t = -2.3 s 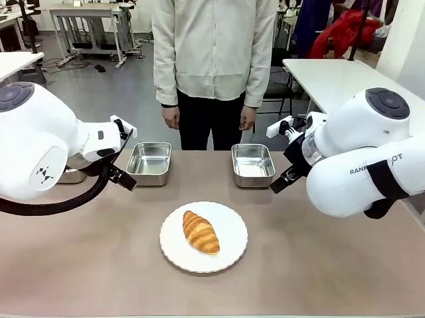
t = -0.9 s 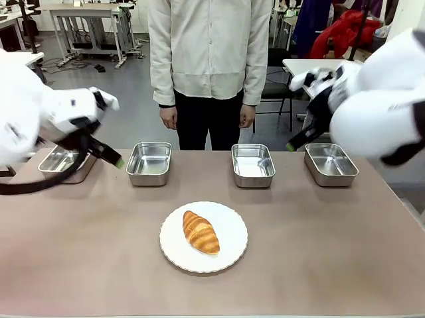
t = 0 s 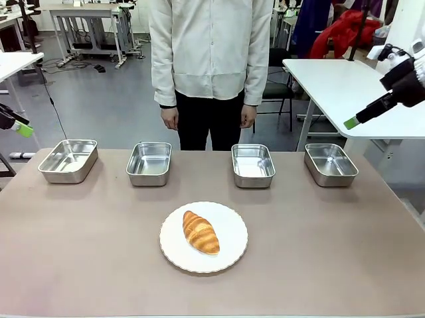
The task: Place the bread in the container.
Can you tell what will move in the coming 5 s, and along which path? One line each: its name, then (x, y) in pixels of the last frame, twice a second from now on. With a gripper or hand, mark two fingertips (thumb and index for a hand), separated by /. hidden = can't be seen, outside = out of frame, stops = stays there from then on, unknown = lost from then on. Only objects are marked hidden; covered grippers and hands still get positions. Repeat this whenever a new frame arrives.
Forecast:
robot's left gripper: (33, 136)/(31, 126) (30, 136)/(27, 127) outside outside outside outside stops
robot's right gripper: (362, 118)/(347, 125) (366, 116)/(350, 124) (390, 104)/(379, 110) (388, 97)/(381, 102) stops

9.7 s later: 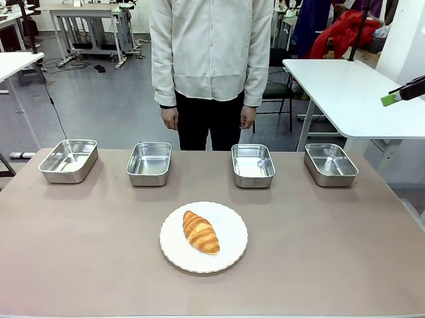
hand on the left: (177, 127)/(177, 130) (177, 126)/(177, 129) (177, 126)/(177, 129) (177, 126)/(177, 129) (179, 125)/(178, 128) (180, 124)/(179, 128) (186, 122)/(185, 126) (194, 120)/(193, 124) (187, 123)/(187, 126) (181, 125)/(180, 129) (175, 127)/(175, 131)
hand on the right: (242, 125)/(241, 129) (242, 125)/(241, 129) (242, 125)/(241, 129) (242, 125)/(241, 129) (243, 128)/(245, 132) (245, 131)/(250, 136) (246, 132)/(251, 140) (246, 133)/(249, 145) (245, 133)/(249, 145) stops
robot's right gripper: (390, 97)/(383, 102) (390, 97)/(383, 102) (390, 97)/(383, 102) (390, 97)/(383, 102) (390, 97)/(383, 102) (390, 97)/(383, 102) (390, 97)/(383, 102) (390, 97)/(383, 102) (390, 97)/(383, 102) (389, 97)/(382, 101) (334, 86)/(319, 90)

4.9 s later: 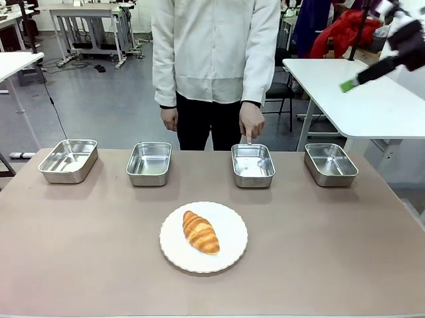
golden croissant: (201, 233) (201, 233) (201, 233) (201, 233) (201, 233) (201, 233) (201, 233) (201, 233) (201, 233) (204, 227) (206, 221)
robot's right gripper: (349, 85)/(336, 88) (272, 131)/(253, 138) (253, 158)/(232, 169) (255, 157)/(234, 168) (228, 181)/(203, 193) (219, 198)/(191, 213) (214, 213)/(186, 227) (211, 224)/(182, 237) (210, 229)/(183, 243) (206, 233)/(190, 241) (203, 233)/(194, 238)

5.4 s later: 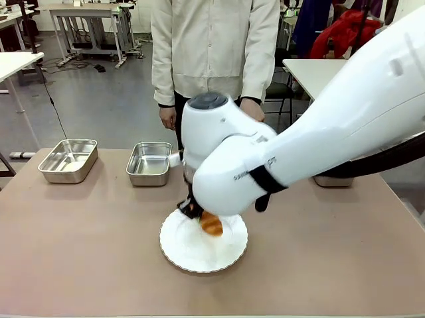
golden croissant: (208, 216) (226, 192) (245, 168) (256, 153) (256, 156) (256, 159) (256, 161) (255, 164) (255, 167) stops
robot's right gripper: (208, 216)/(199, 220) (243, 150)/(234, 152) (259, 150)/(251, 151) (257, 153)/(249, 153) (258, 160)/(250, 161) (258, 161)/(250, 162) (266, 159)/(243, 161) (266, 158)/(245, 161) (269, 153)/(242, 156) stops

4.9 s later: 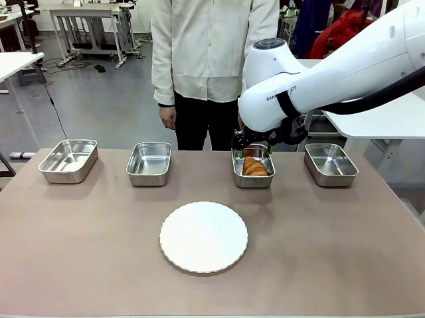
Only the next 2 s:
hand on the right: (241, 130)/(248, 140) (241, 131)/(248, 139) (241, 126)/(246, 130) (242, 124)/(243, 127) (242, 125)/(243, 128)
robot's right gripper: (268, 154)/(242, 157) (272, 145)/(243, 149) (293, 161)/(260, 168) (297, 169)/(264, 177) (297, 168)/(264, 177)

